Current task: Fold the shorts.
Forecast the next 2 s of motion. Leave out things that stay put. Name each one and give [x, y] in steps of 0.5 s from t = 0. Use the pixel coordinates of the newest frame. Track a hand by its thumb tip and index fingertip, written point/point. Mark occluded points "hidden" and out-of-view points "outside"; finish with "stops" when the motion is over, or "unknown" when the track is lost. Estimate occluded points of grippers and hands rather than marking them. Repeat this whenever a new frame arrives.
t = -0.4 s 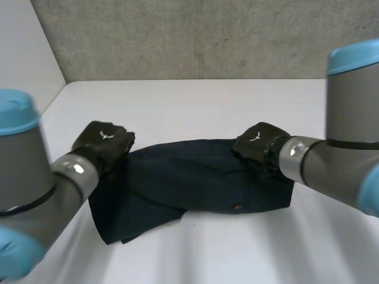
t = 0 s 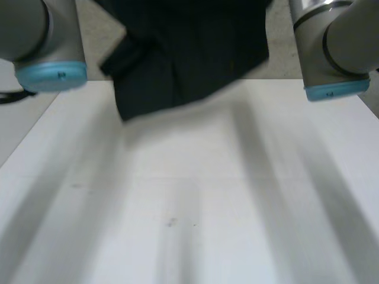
dark shorts: [182, 41] [181, 125] [189, 167] [199, 182] [194, 164]
left gloved robot hand: outside [130, 118]/[123, 100] [125, 175]/[120, 161] [138, 145]/[135, 128] [156, 122]/[156, 104]
right gloved robot hand: outside [233, 115]/[237, 100] [246, 192]/[244, 179] [254, 169]/[253, 154] [248, 133]/[243, 117]

